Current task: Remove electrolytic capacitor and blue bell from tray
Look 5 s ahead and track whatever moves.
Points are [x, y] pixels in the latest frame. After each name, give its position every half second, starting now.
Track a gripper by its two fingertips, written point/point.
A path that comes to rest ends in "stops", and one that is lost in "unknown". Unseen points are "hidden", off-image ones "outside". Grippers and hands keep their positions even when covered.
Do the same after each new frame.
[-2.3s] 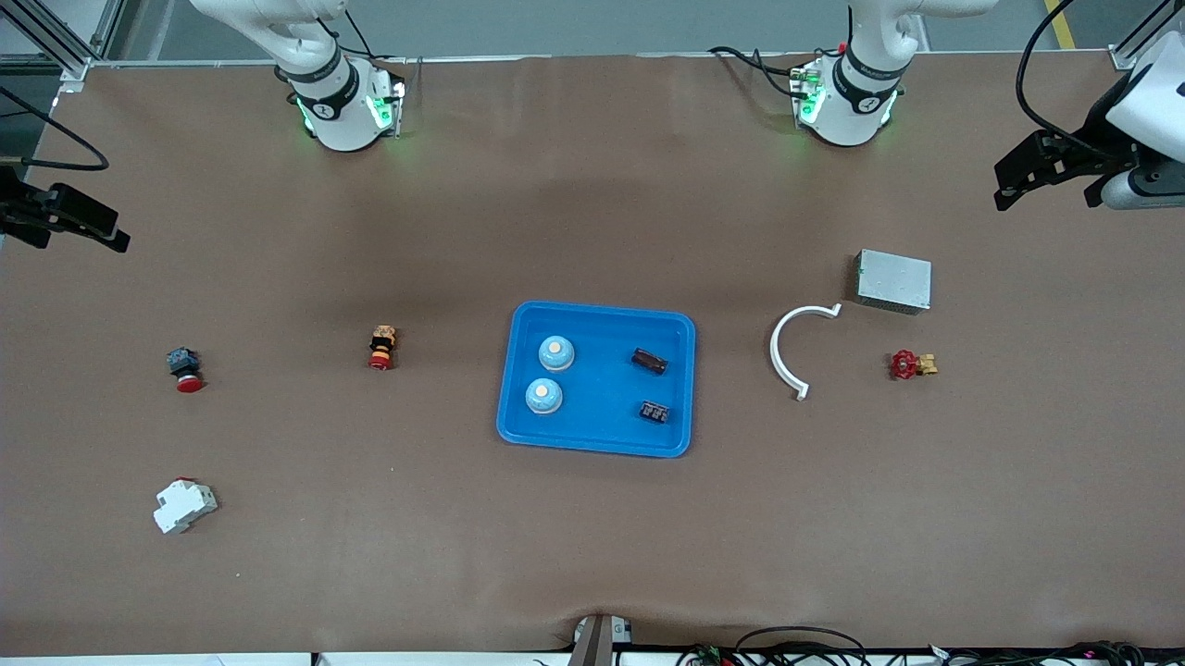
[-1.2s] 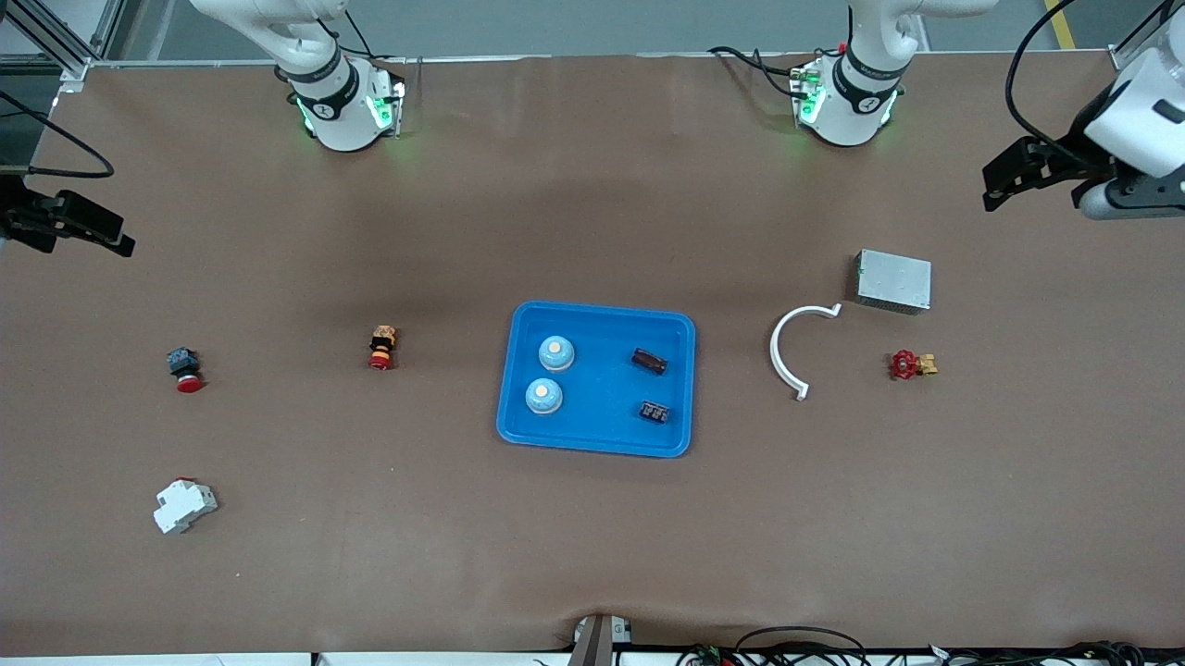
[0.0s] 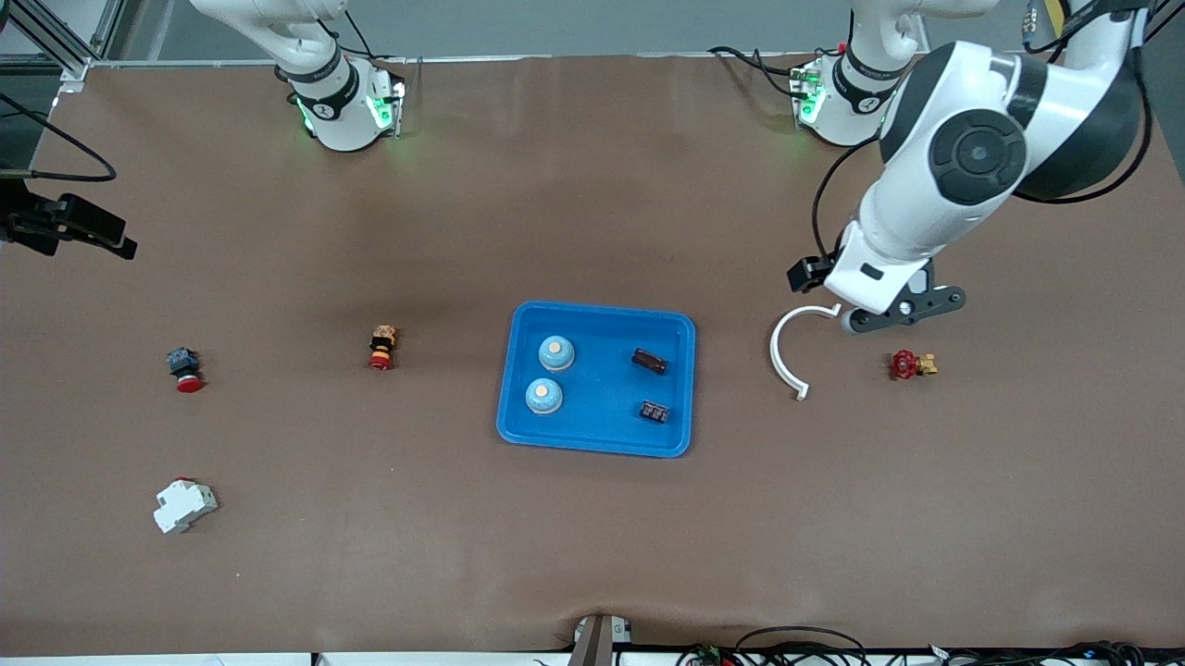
dark brown cylindrical capacitor: [648, 361] [648, 361] [648, 361] [648, 361] [648, 361] [648, 361] [648, 361] [649, 362] [711, 365] [790, 368] [844, 367]
robot's left gripper: [804, 286]/[867, 270] [765, 288]/[821, 267] [722, 305]/[771, 280] [689, 322]/[730, 293] [662, 342]/[695, 308] [639, 367]/[669, 331] [636, 373]/[658, 346] [642, 368]/[651, 357] [684, 381]/[692, 368] [791, 388]/[797, 373] [844, 370]/[848, 355]
robot's right gripper: [60, 250]/[133, 253] [99, 270]/[172, 268] [236, 320]/[304, 312] [360, 311]/[423, 314] [449, 324]/[507, 327] [491, 334]/[546, 340] [501, 347]/[553, 353] [512, 348]/[563, 353] [527, 347]/[577, 350] stops

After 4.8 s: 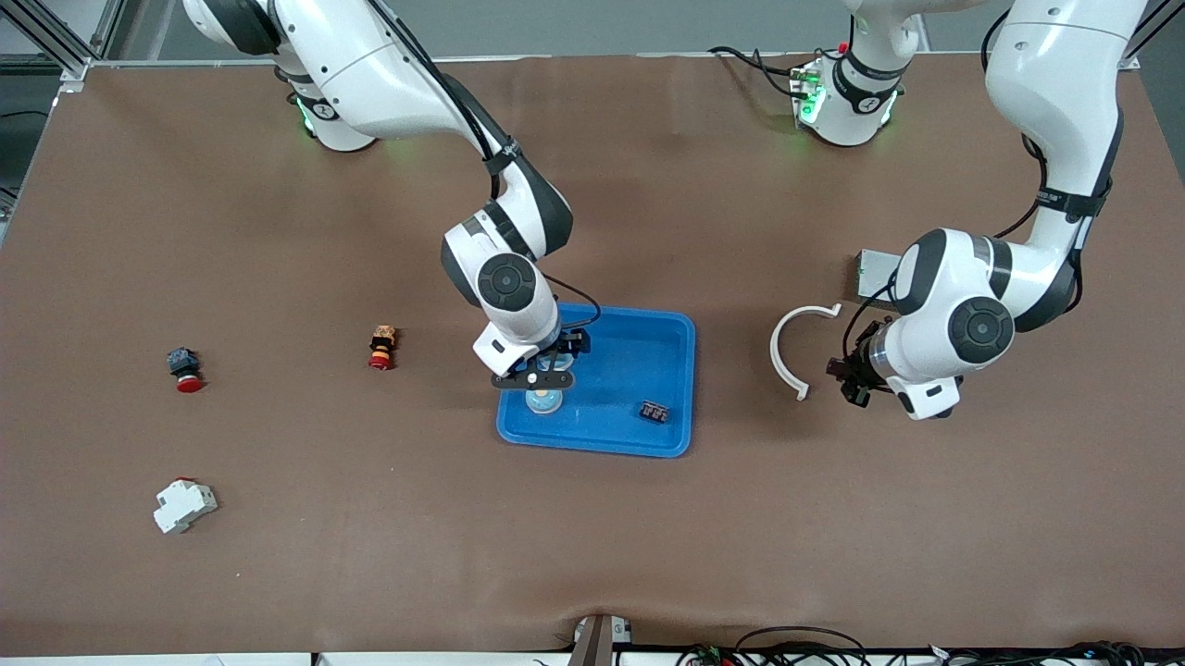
light blue bell: [556, 352] [556, 352] [556, 352] [556, 352] [556, 352] [548, 352] [513, 351] [418, 336] [343, 326] [303, 335] [299, 350]
small black capacitor: [654, 411] [654, 411] [654, 411] [654, 411] [654, 411] [654, 411] [654, 411] [654, 411] [654, 411] [674, 411] [717, 411]
robot's left gripper: [841, 380]/[846, 364] [838, 355]/[844, 341] [838, 366]/[846, 343] [839, 386]/[854, 341] [800, 402]/[810, 352] [715, 415]/[723, 364] [673, 429]/[681, 383] [648, 430]/[653, 397] [647, 423]/[652, 395] [651, 424]/[654, 407] [686, 425]/[688, 407]
robot's right gripper: [525, 353]/[574, 352] [525, 350]/[573, 348] [530, 350]/[577, 348] [531, 351]/[578, 349] [538, 354]/[573, 352] [542, 355]/[574, 353] [494, 352]/[530, 344] [393, 339]/[428, 323] [326, 328]/[359, 308] [269, 345]/[299, 323] [277, 363]/[304, 340]

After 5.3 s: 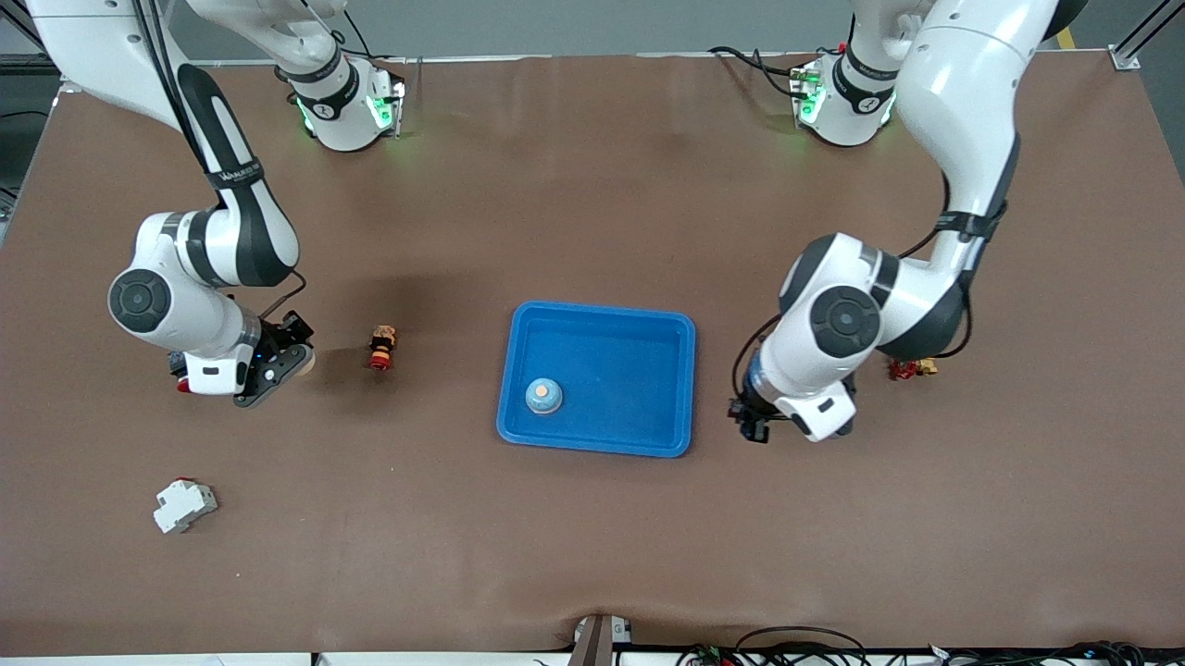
small black capacitor: [741, 411] [830, 383] [902, 367] [946, 368] [962, 379] stops
robot's left gripper: [740, 421]/[742, 402] [834, 388]/[841, 370] [913, 369]/[924, 354] [955, 369]/[968, 359] [962, 383]/[977, 374] [958, 387]/[973, 378] [958, 388]/[974, 378] [953, 399]/[994, 374] [960, 395]/[1013, 375] [977, 378]/[1041, 357] [1016, 359]/[1089, 339]
robot's right gripper: [278, 370]/[306, 346] [286, 375]/[312, 352] [288, 377]/[314, 354] [285, 385]/[310, 361] [287, 388]/[312, 364] [277, 393]/[313, 359] [291, 377]/[330, 345] [349, 352]/[398, 335] [420, 342]/[474, 338] [484, 354]/[536, 359] [513, 372]/[562, 379]

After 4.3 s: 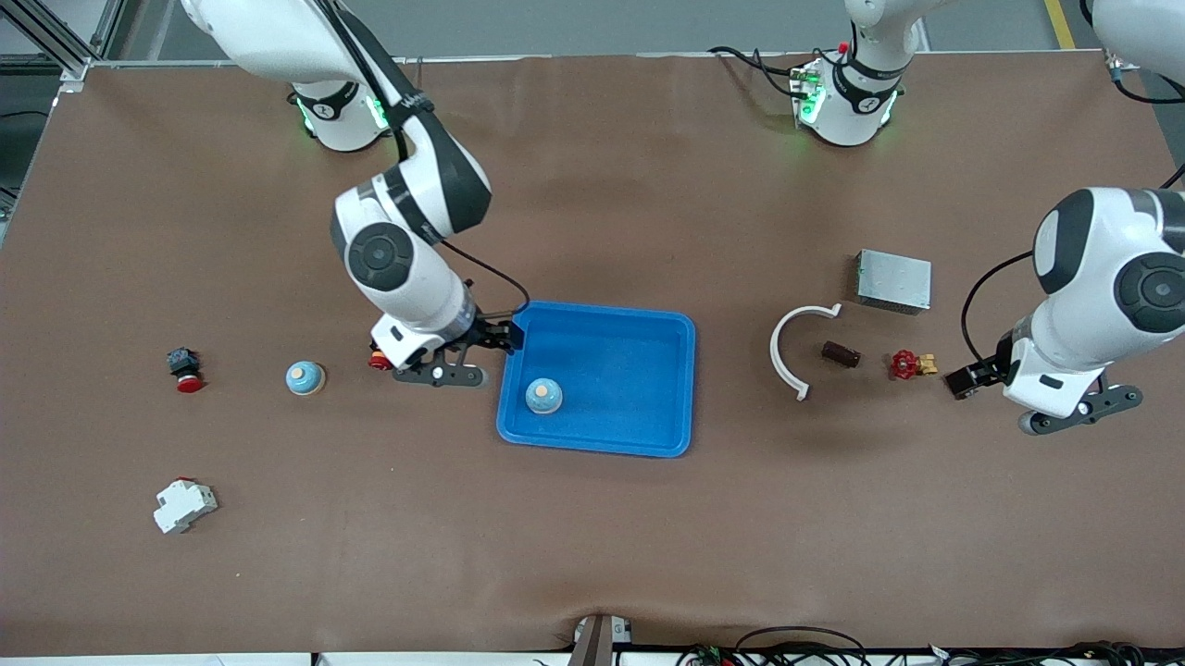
light blue bell: [542, 396] [542, 396] [542, 396] [542, 396] [544, 397] [546, 399] [549, 401] [543, 398] [502, 399] [458, 401] [435, 399]
robot's left gripper: [961, 386]/[1018, 366] [997, 369]/[1067, 350] [1031, 334]/[1110, 315] [1037, 271]/[1124, 249] [1054, 239]/[1140, 222] [1066, 227]/[1147, 215] [1023, 219]/[1101, 213] [1015, 219]/[1093, 214] [1018, 218]/[1096, 212] stops
robot's right gripper: [457, 346]/[510, 348] [504, 365]/[554, 372] [518, 381]/[567, 387] [519, 385]/[567, 392] [520, 388]/[567, 395] [528, 390]/[575, 394] [536, 395]/[568, 398] [531, 392]/[563, 395] [488, 386]/[524, 384] [425, 405]/[461, 395] [415, 401]/[447, 387]

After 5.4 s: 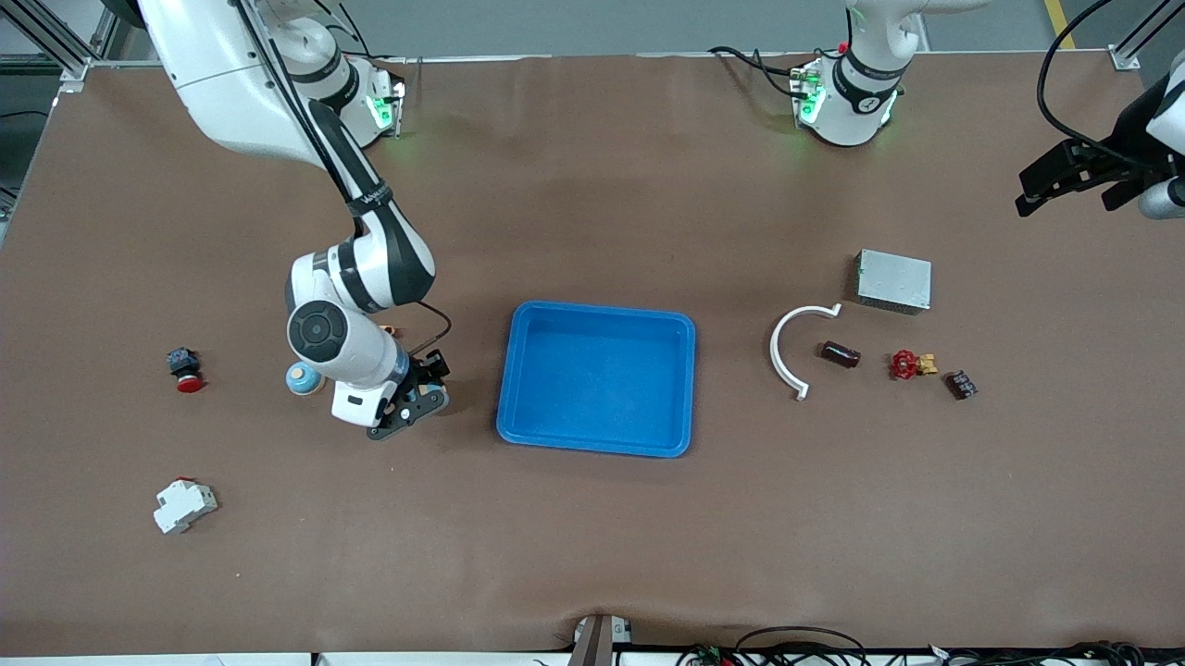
robot's left gripper: [1023, 210]/[1101, 205] [1027, 205]/[1106, 199] [1035, 195]/[1115, 188] stops
robot's right gripper: [408, 399]/[439, 382] [405, 397]/[433, 378] [407, 397]/[434, 377] [408, 398]/[434, 377] [402, 401]/[438, 372] [400, 393]/[442, 365] [419, 352]/[469, 335] [387, 287]/[445, 272] [314, 250]/[377, 239] [256, 245]/[320, 240] [152, 254]/[217, 253]

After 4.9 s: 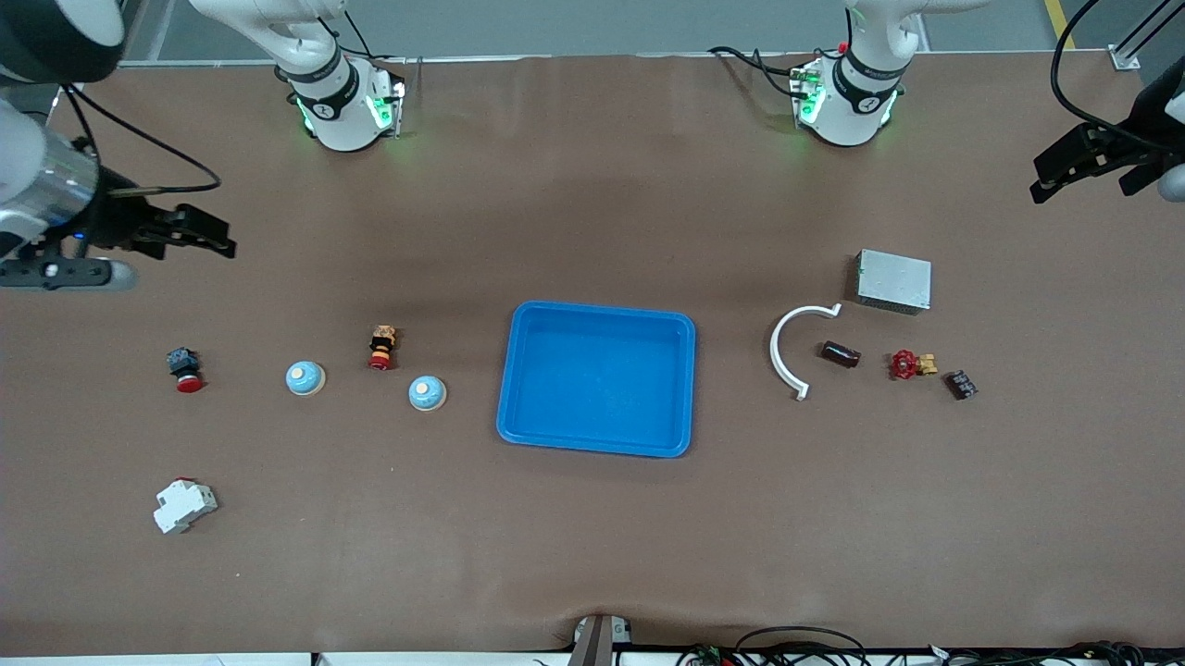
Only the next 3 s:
robot's right gripper: [169, 253]/[234, 251] [108, 251]/[177, 252] [86, 246]/[158, 248] [85, 238]/[157, 240] stops

